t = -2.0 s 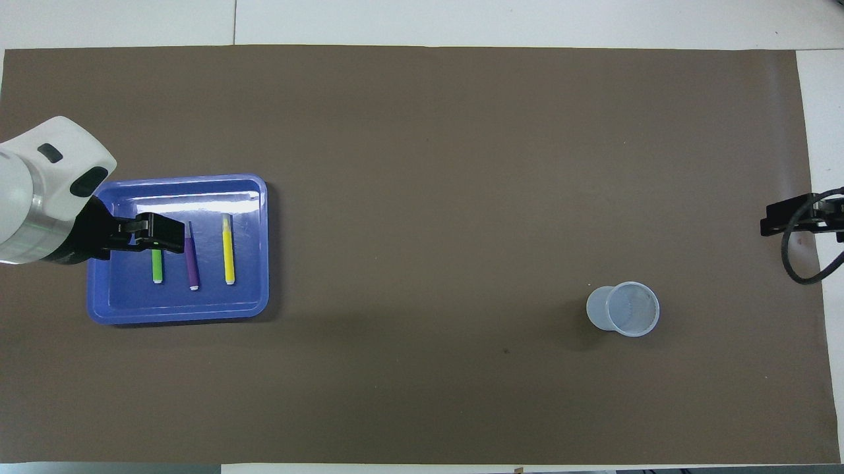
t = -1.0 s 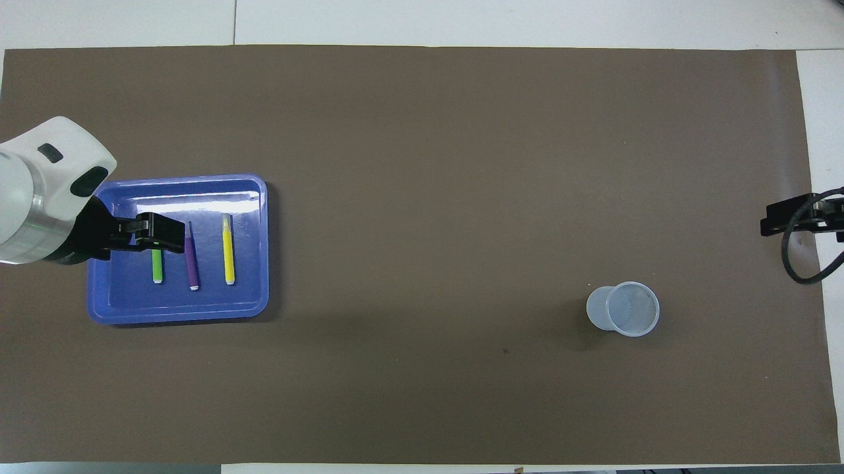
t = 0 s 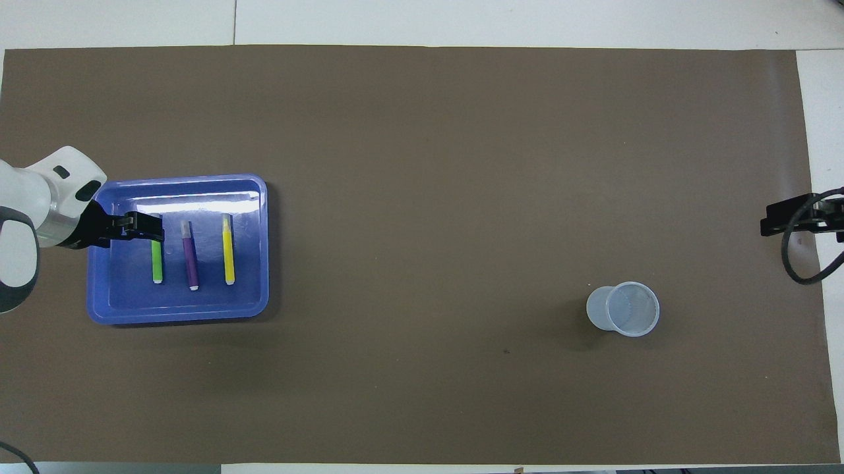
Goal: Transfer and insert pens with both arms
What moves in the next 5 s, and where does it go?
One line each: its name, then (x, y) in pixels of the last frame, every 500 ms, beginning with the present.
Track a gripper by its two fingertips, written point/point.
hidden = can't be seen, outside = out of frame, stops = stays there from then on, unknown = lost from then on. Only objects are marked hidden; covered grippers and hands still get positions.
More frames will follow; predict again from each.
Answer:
green pen: (157, 249) (157, 249) (157, 249) (157, 249) (157, 249) (153, 249) (151, 247) (159, 229) (196, 225) (272, 223) (324, 218)
robot's left gripper: (160, 237)/(109, 243) (177, 229)/(130, 234) (176, 232)/(130, 235) (166, 237)/(125, 241) (165, 239)/(140, 242) (157, 240)/(149, 241) (157, 235)/(149, 236) (162, 216)/(154, 218) (206, 213)/(197, 217) (283, 216)/(277, 224) (322, 204)/(317, 214)
robot's right gripper: (840, 236)/(768, 230) (840, 236)/(768, 230) (840, 236)/(768, 230) (840, 236)/(768, 230) (840, 236)/(768, 230) (840, 236)/(768, 230) (840, 236)/(768, 230) (840, 236)/(768, 230) (824, 236)/(755, 229) (718, 236)/(673, 216) (575, 236)/(541, 195)

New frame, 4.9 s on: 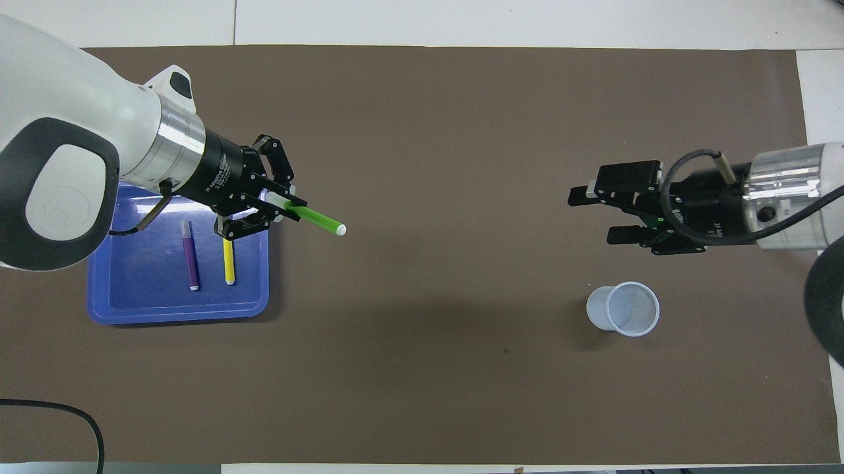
green pen: (305, 213) (375, 229) (426, 248) (433, 245) (433, 245) (433, 244) (432, 242) (432, 237) (514, 251) (608, 275) (638, 293)
robot's left gripper: (301, 206)/(296, 216) (375, 228)/(373, 240) (420, 248)/(419, 259) (421, 243)/(421, 254) (421, 242)/(421, 254) (421, 242)/(421, 253) (420, 240)/(420, 252) (418, 227)/(419, 263) (394, 209)/(396, 273) (350, 209)/(339, 269) (241, 188)/(219, 240)
robot's right gripper: (608, 236)/(572, 200) (512, 236)/(481, 191) (476, 250)/(443, 213) (461, 260)/(430, 230) (458, 262)/(433, 240) (459, 253)/(439, 236) (454, 248)/(446, 241) (463, 241)/(455, 234) (536, 250)/(527, 247) (653, 270)/(643, 272) (670, 293)/(659, 295)

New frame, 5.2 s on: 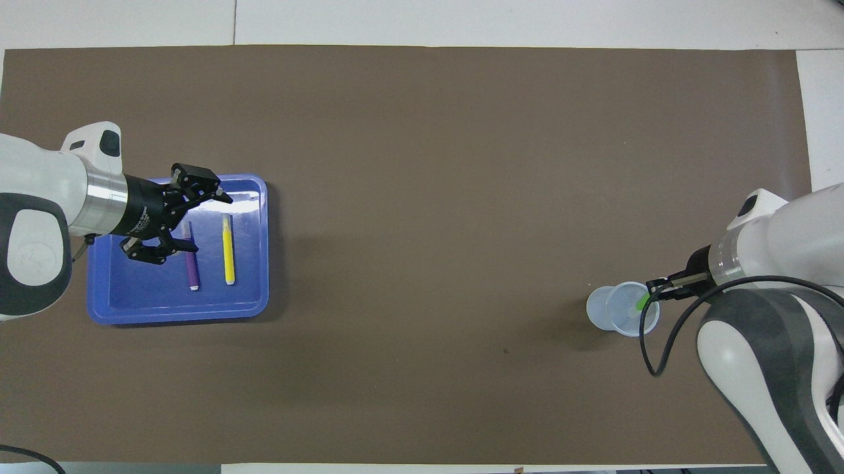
purple pen: (190, 255) (190, 255) (190, 255) (190, 255) (190, 255) (191, 253) (191, 247) (210, 229) (295, 225) (353, 255) (378, 264)
robot's left gripper: (221, 205)/(186, 245) (197, 215)/(149, 226) (207, 227)/(161, 227) (209, 242)/(169, 246) (210, 250)/(174, 258) (194, 255)/(185, 257) (193, 249)/(185, 251) (219, 215)/(212, 222) (301, 219)/(296, 230) (360, 255)/(357, 266) (384, 261)/(382, 272)
robot's right gripper: (661, 295)/(651, 297) (657, 297)/(642, 300) (663, 270)/(611, 277) (586, 276)/(539, 256) (512, 262)/(476, 224) (497, 263)/(462, 224) (497, 262)/(463, 223) (493, 261)/(459, 222) (456, 253)/(431, 209) (423, 273)/(393, 234) (415, 277)/(384, 242)

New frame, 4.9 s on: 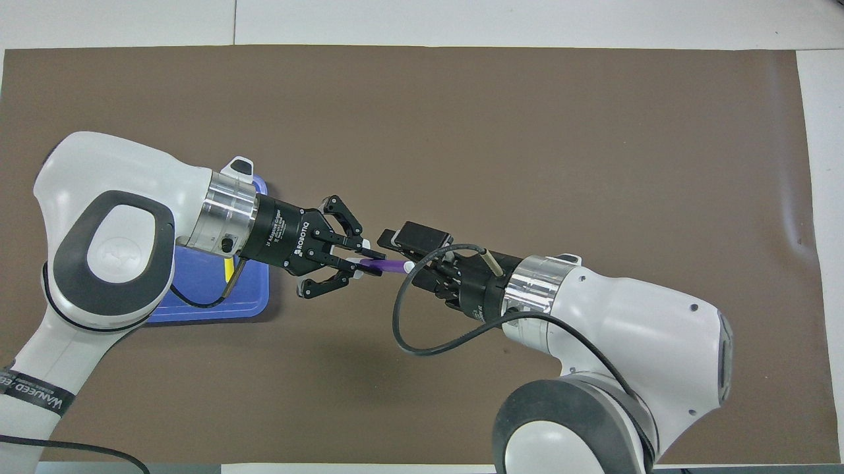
purple pen: (378, 265) (378, 263) (379, 264) (380, 265) (380, 264) (388, 266) (444, 270) (603, 261) (643, 292) (633, 298) (627, 296)
robot's left gripper: (382, 260)/(379, 271) (388, 260)/(385, 271) (388, 260)/(385, 271) (388, 259)/(385, 271) (387, 259)/(385, 270) (386, 244)/(381, 269) (358, 212)/(345, 273) (302, 201)/(275, 253) (246, 221)/(198, 243) (241, 236)/(195, 236) (244, 245)/(208, 241)
robot's right gripper: (417, 277)/(385, 240) (408, 288)/(375, 264) (412, 281)/(380, 265) (415, 268)/(392, 256) (409, 266)/(395, 259) (407, 265)/(399, 260) (509, 261)/(500, 259) (655, 260)/(645, 262) (660, 284)/(651, 287) (649, 291)/(639, 293) (664, 263)/(618, 273)

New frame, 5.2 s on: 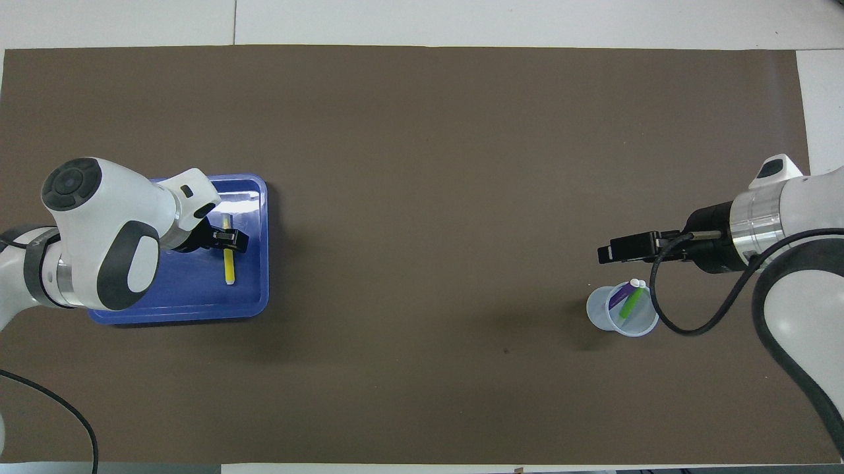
yellow pen: (228, 249) (228, 249) (223, 249) (220, 244) (223, 227) (283, 222) (338, 237) (382, 249) (395, 253) (396, 255) (420, 265)
robot's left gripper: (244, 247)/(211, 244) (242, 251)/(218, 248) (229, 249)/(221, 248) (222, 247)/(214, 246) (223, 221)/(215, 225) (288, 217)/(284, 227) (355, 236)/(352, 248) (384, 246)/(383, 258) (395, 250)/(394, 262) (395, 251)/(394, 262) (391, 231)/(388, 263)
robot's right gripper: (648, 257)/(602, 258) (594, 252)/(557, 236) (547, 257)/(508, 231) (537, 246)/(504, 214) (515, 241)/(485, 203) (483, 239)/(456, 196) (448, 249)/(416, 211) (434, 260)/(393, 234) (428, 257)/(395, 241) (413, 251)/(404, 247) (415, 257)/(406, 253)

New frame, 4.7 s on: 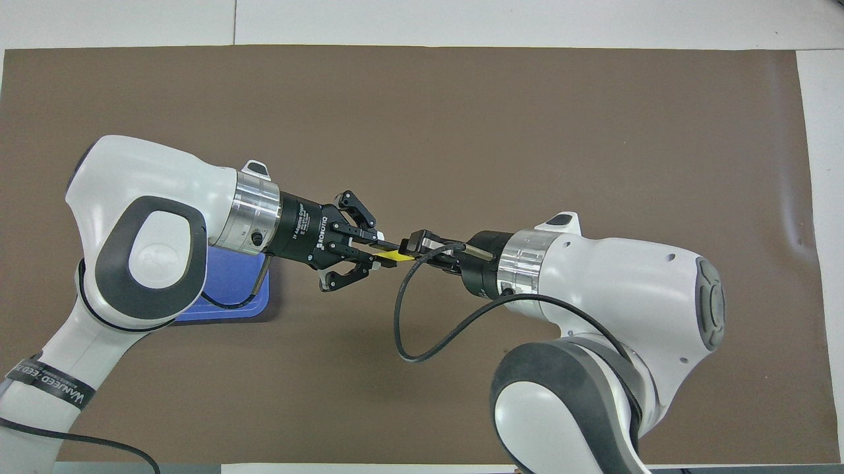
yellow pen: (397, 255) (437, 273) (520, 277) (602, 292) (632, 302) (625, 301) (617, 302) stops
robot's left gripper: (395, 251)/(394, 262) (374, 215)/(368, 266) (318, 211)/(284, 260) (251, 212)/(195, 239) (193, 223)/(121, 232) (167, 248)/(93, 245) (179, 230)/(109, 228) (164, 225)/(91, 224) (161, 227)/(88, 226) stops
robot's right gripper: (413, 251)/(404, 248) (436, 266)/(427, 263) (549, 268)/(538, 267) (626, 281)/(616, 283) (648, 287)/(638, 290) (641, 287)/(629, 291) (661, 274)/(618, 287) (724, 249)/(664, 264) (799, 237)/(730, 250) (837, 219)/(762, 226) (827, 224)/(752, 230)

